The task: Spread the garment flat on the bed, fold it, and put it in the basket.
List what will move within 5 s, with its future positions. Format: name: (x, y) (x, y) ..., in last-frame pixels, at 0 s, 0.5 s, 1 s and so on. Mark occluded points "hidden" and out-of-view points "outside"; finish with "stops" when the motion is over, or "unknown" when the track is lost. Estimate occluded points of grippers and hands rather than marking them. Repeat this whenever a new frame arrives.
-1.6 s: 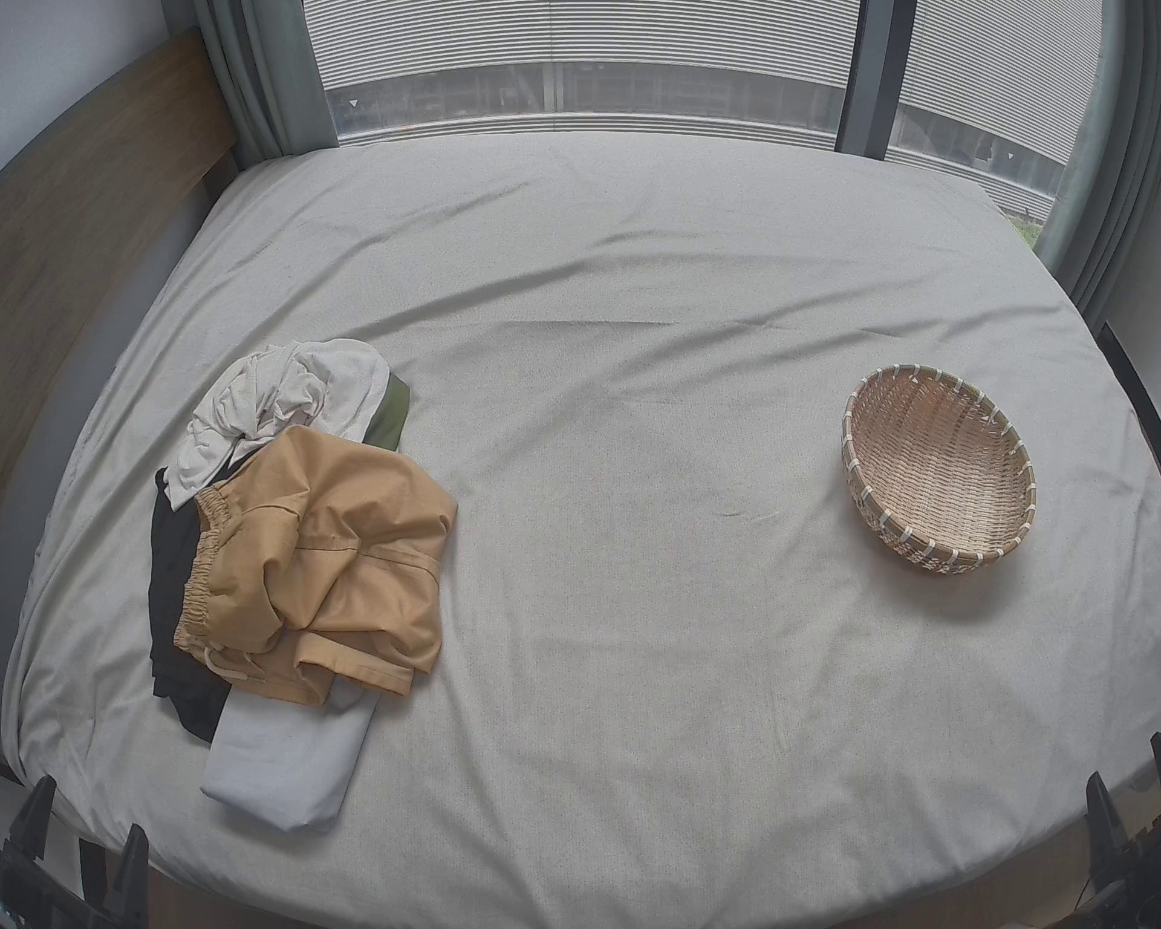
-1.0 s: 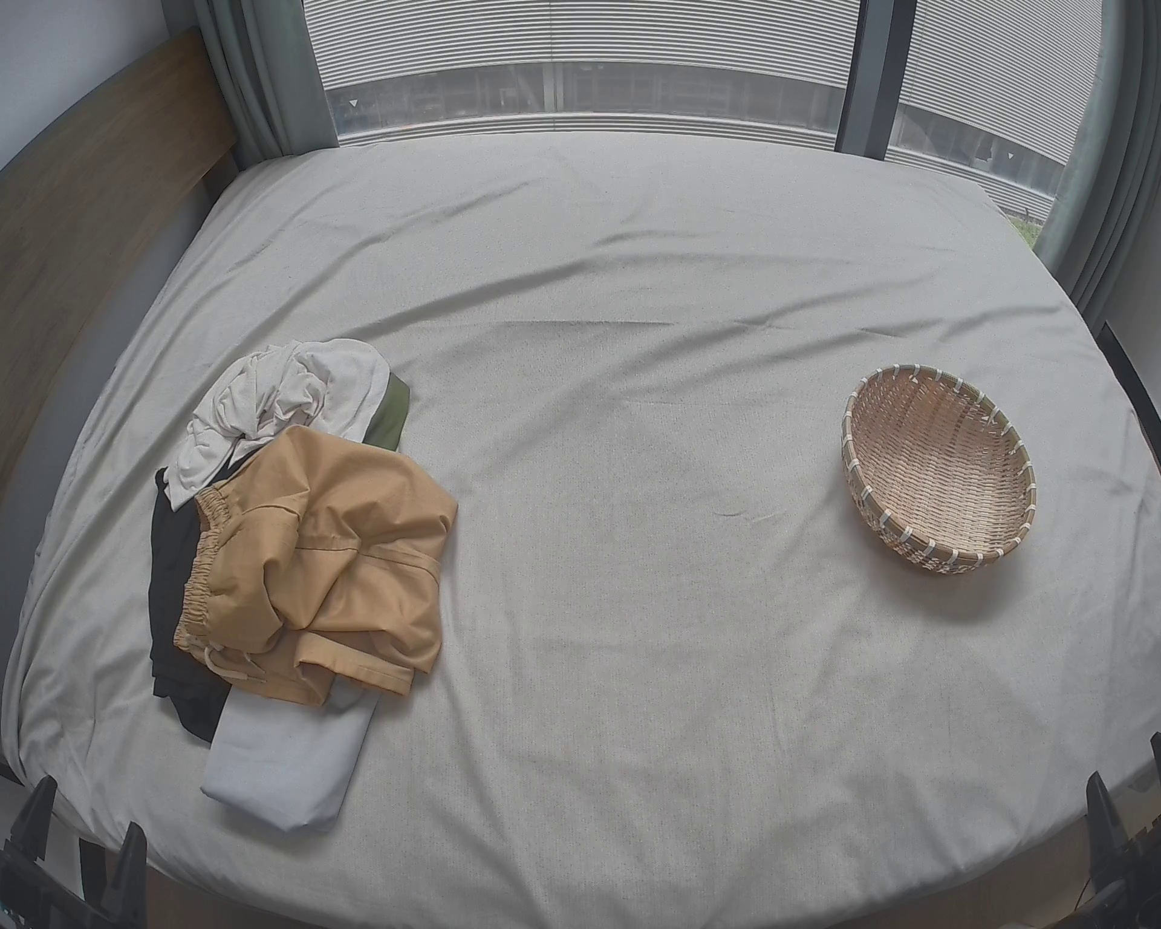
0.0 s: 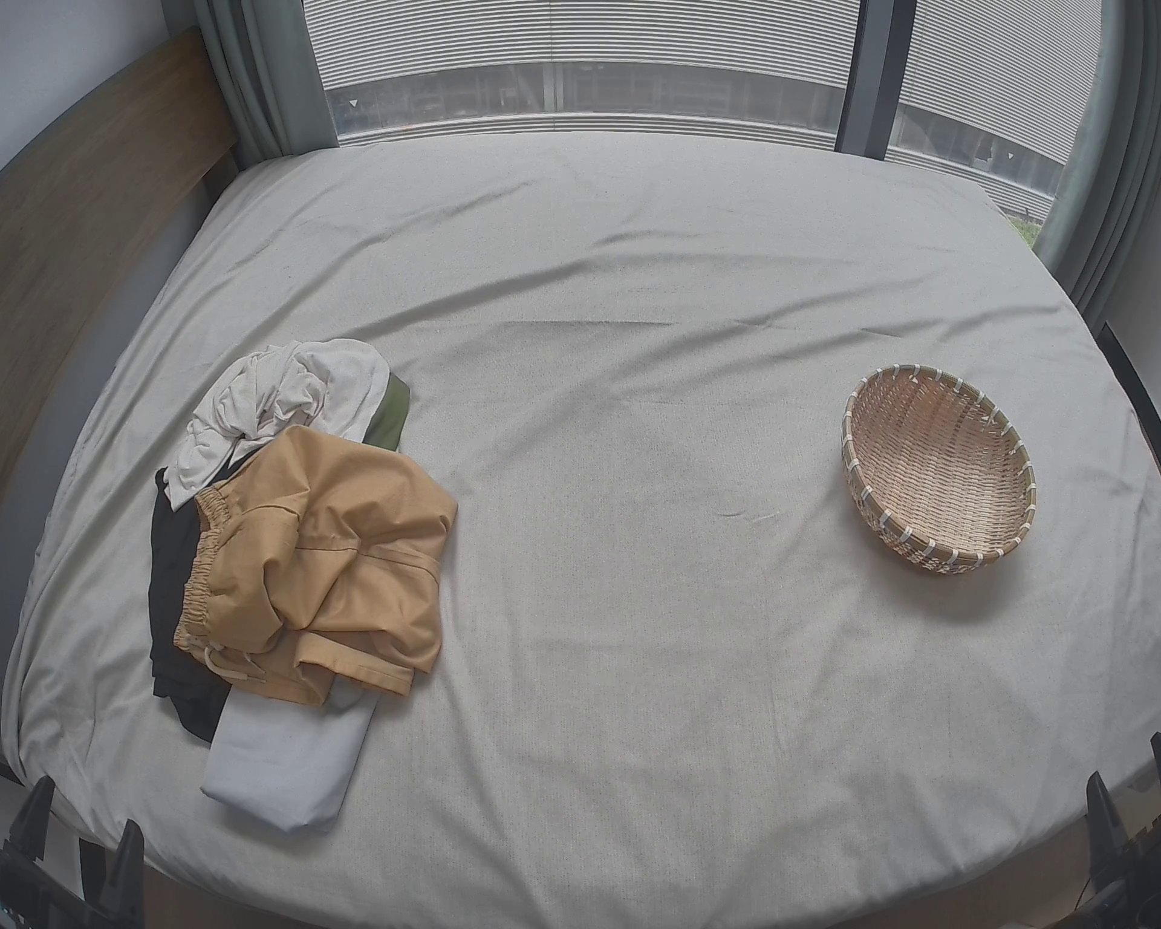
robot's left gripper: (80, 826) (59, 812) (27, 743) (50, 565) (67, 541) (105, 541) (160, 538) (191, 545) (224, 531) (221, 502) (243, 509)

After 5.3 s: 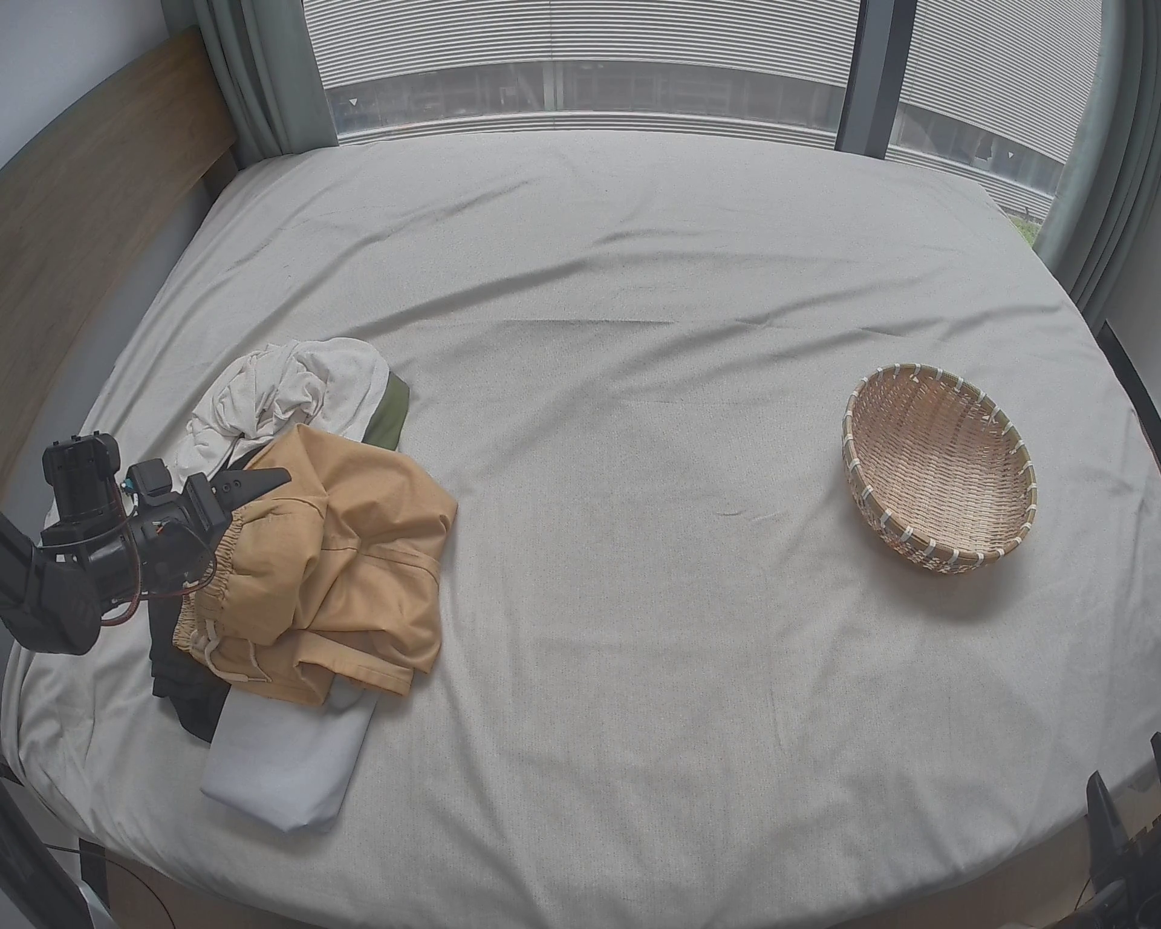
tan drawstring shorts: (321, 566) (321, 566) (317, 561) (337, 577) (389, 592) (466, 622) (537, 657) (554, 662) (560, 660) (553, 651) (537, 625)
robot's left gripper: (250, 508) (255, 521) (245, 502) (278, 541) (406, 598) (456, 437) (527, 578) (572, 562) (573, 556) (553, 518) (537, 412)
robot's right gripper: (1128, 775) (1128, 775) (1128, 775) (1128, 776) (1128, 776) (1128, 776) (1128, 776) (1128, 776) (1129, 774) outside outside

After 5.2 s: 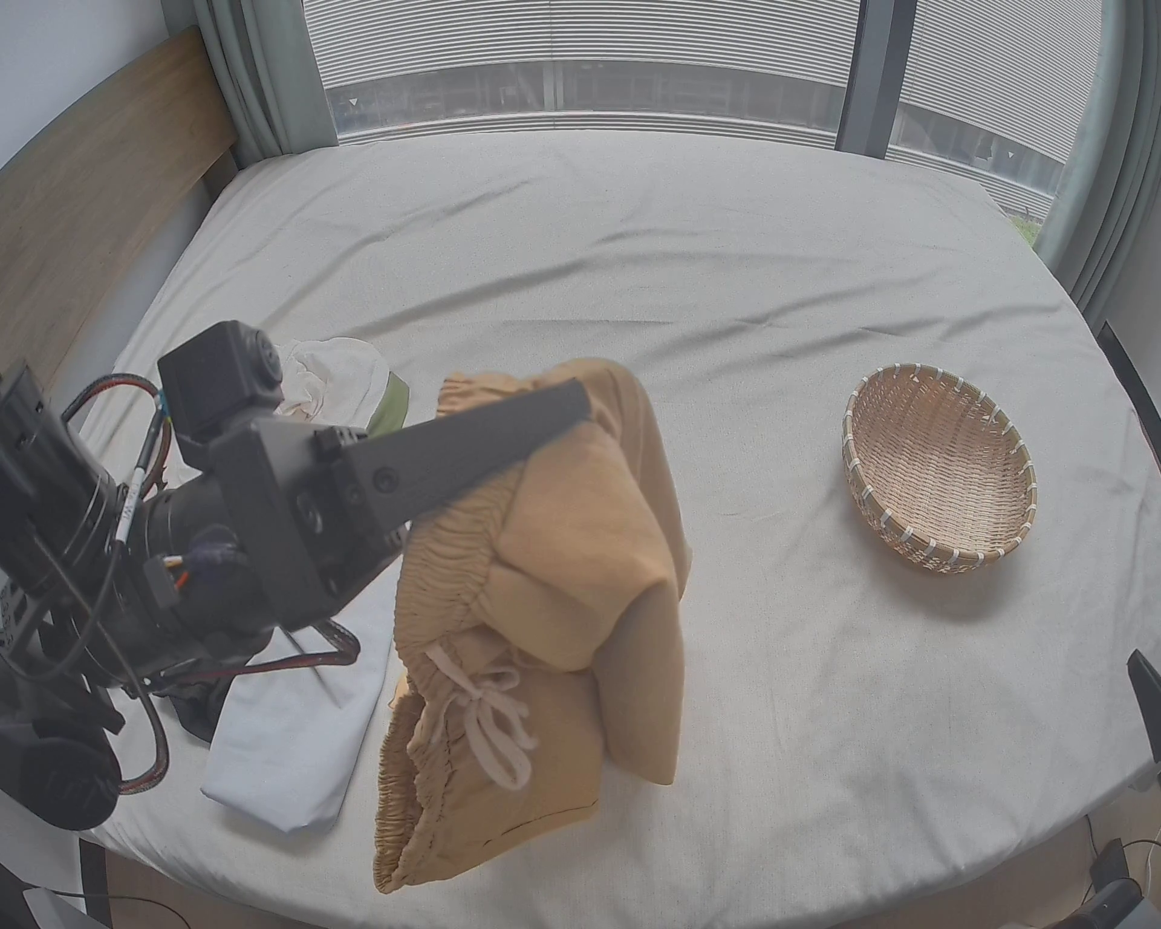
tan drawstring shorts: (530, 610) (534, 619) (537, 625) (538, 621) (538, 615) (533, 612) (533, 622) (537, 617) (554, 612) (570, 608) (577, 608)
robot's left gripper: (511, 428) (491, 448) (484, 466) (483, 460) (472, 432) (473, 430) (470, 451) (468, 443) (475, 410) (433, 427) (424, 446)
robot's right gripper: outside (1128, 592) (951, 550) (838, 587) (780, 598) (728, 587) (681, 583) (713, 574) (841, 534) (828, 561) (843, 653)

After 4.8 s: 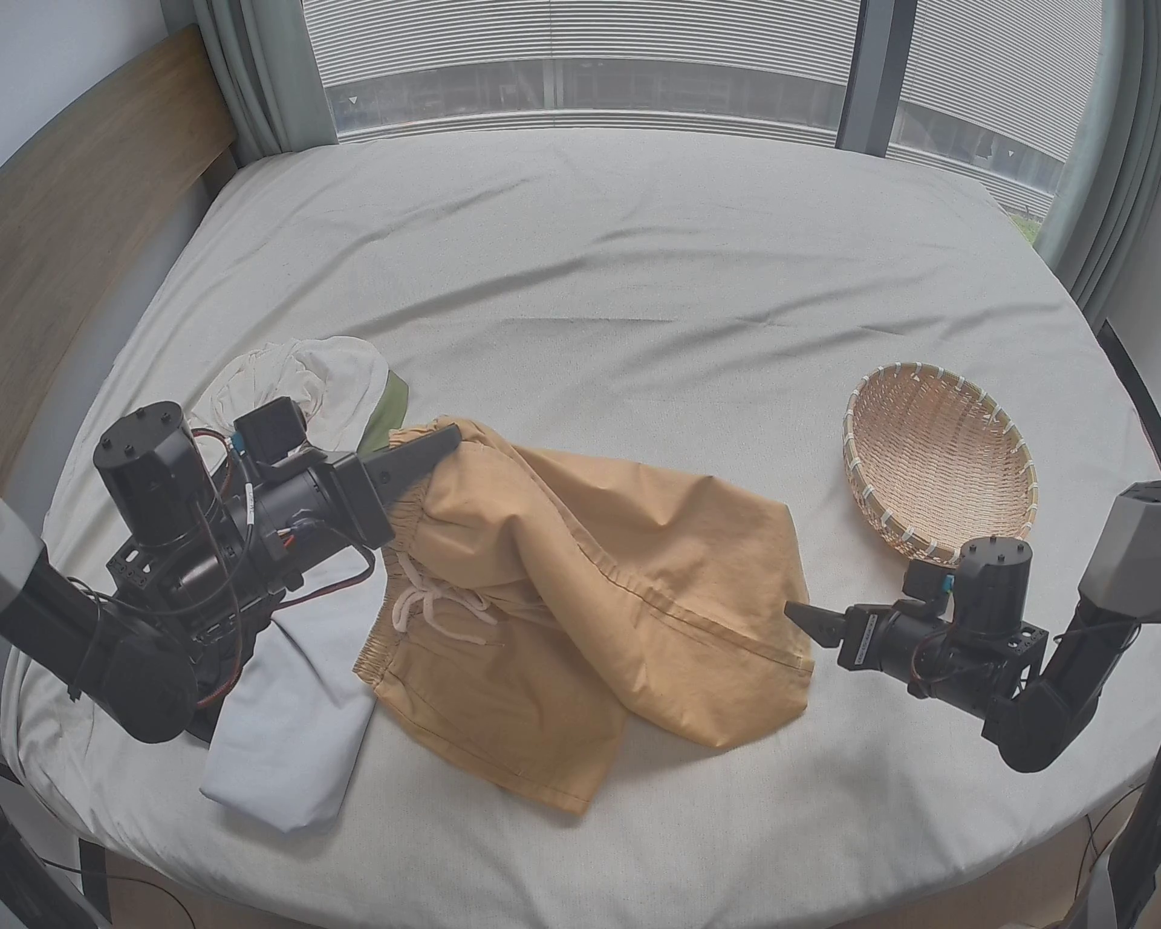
tan drawstring shorts: (577, 608) (577, 608) (577, 607) (575, 603) (575, 599) (575, 599) (578, 600) (591, 603) (614, 606) (629, 603) (623, 597)
robot's left gripper: (426, 447) (423, 443) (424, 443) (419, 432) (421, 424) (421, 422) (421, 424) (443, 450) (448, 501) (339, 560) (293, 545)
robot's right gripper: (841, 622) (822, 670) (796, 694) (795, 683) (800, 657) (772, 644) (762, 646) (790, 626) (886, 587) (944, 547) (967, 536)

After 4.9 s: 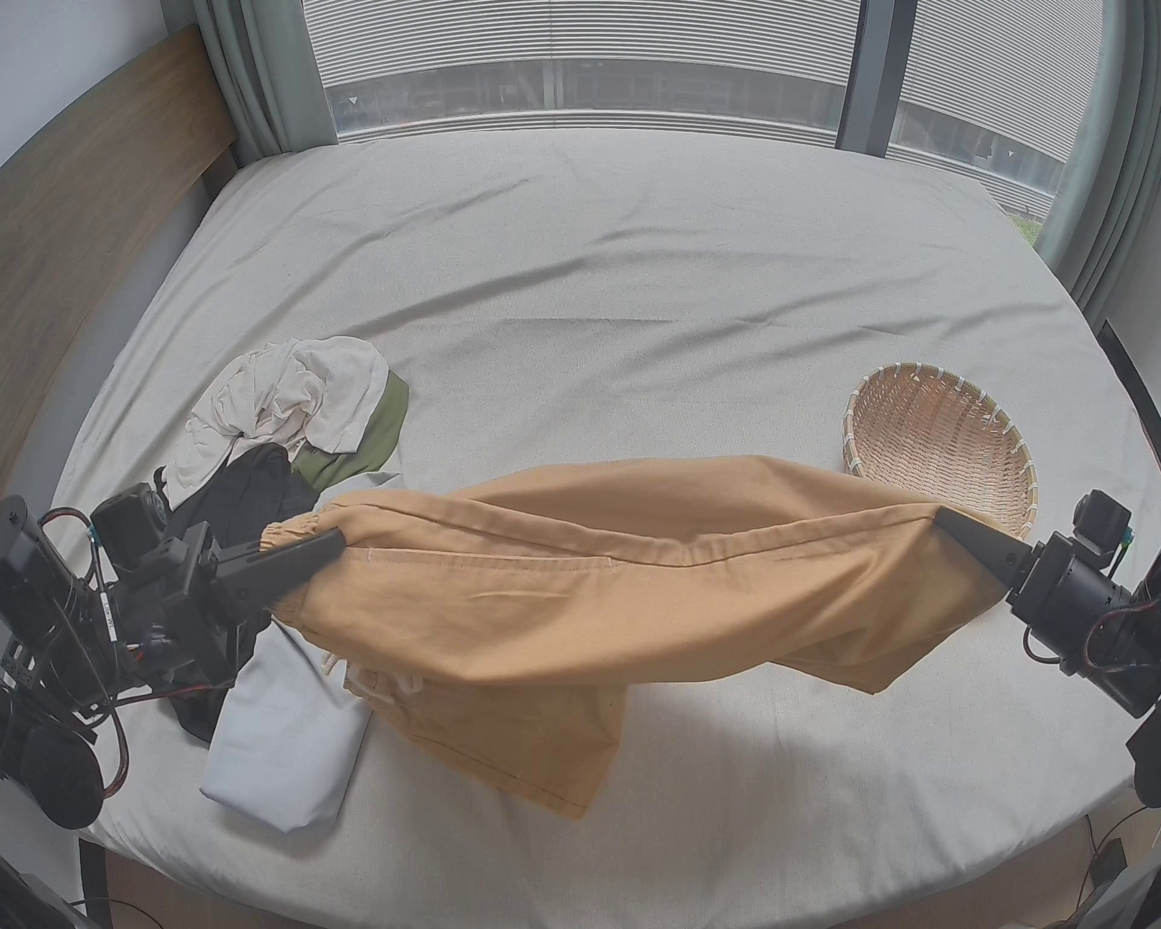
tan drawstring shorts: (620, 597) (633, 595) (645, 593) (657, 591) (680, 604) (666, 600) (628, 584) (608, 572) (602, 564) (591, 582) (591, 597)
robot's left gripper: (299, 549) (284, 535) (301, 526) (301, 464) (293, 512) (290, 516) (340, 456) (357, 426) (363, 423) (367, 431) (354, 484)
robot's right gripper: (966, 535) (968, 537) (979, 548) (1083, 526) outside (1076, 485) (939, 449) (880, 437) (847, 417) (836, 415) (848, 540)

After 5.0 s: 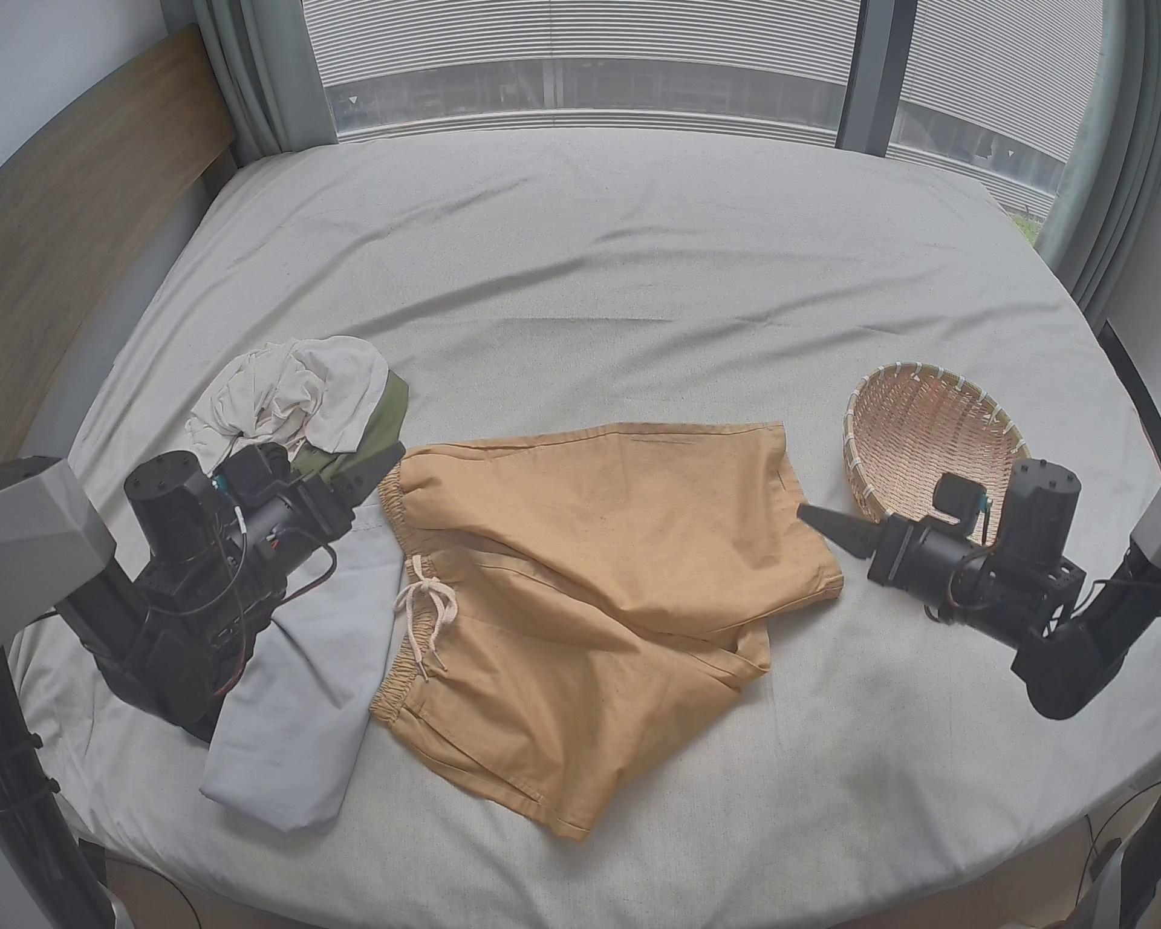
robot's left gripper: (354, 484) (360, 617) (359, 639) (357, 650) stops
robot's right gripper: (848, 540) (822, 646) (794, 658) (769, 662) (781, 695) (800, 724) (796, 725) (786, 705) (811, 672) (836, 697) (826, 720)

